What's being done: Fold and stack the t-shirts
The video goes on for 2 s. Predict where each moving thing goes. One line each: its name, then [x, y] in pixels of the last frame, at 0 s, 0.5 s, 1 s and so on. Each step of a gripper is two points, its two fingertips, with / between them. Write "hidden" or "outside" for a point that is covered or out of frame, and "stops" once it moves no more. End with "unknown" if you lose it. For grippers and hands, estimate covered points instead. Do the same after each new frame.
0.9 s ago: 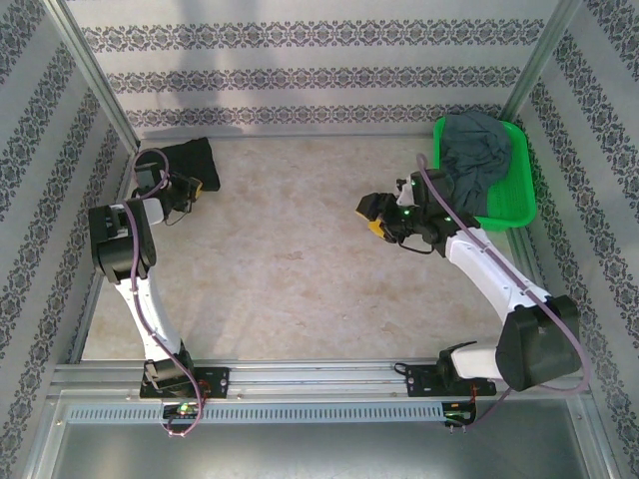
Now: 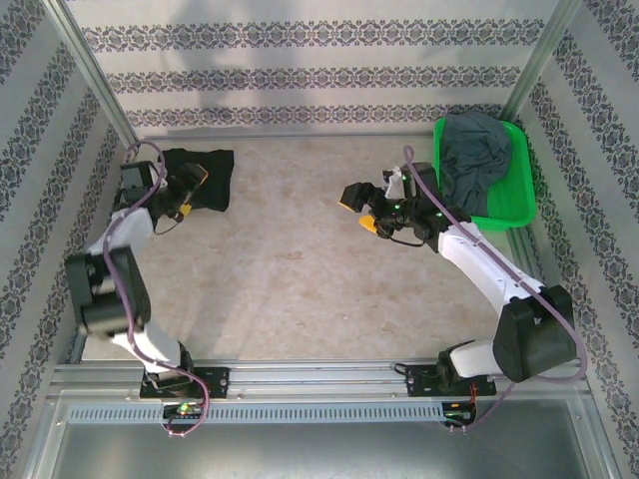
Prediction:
robot's left gripper: [172, 201]/[193, 178] [124, 250]/[160, 227] [150, 252]/[186, 244] [157, 252]/[191, 244] [164, 223]/[199, 219]
robot's right gripper: [340, 200]/[359, 220] [419, 202]/[454, 215] [425, 226]/[460, 231] [420, 219]/[453, 223] [417, 218]/[451, 220]

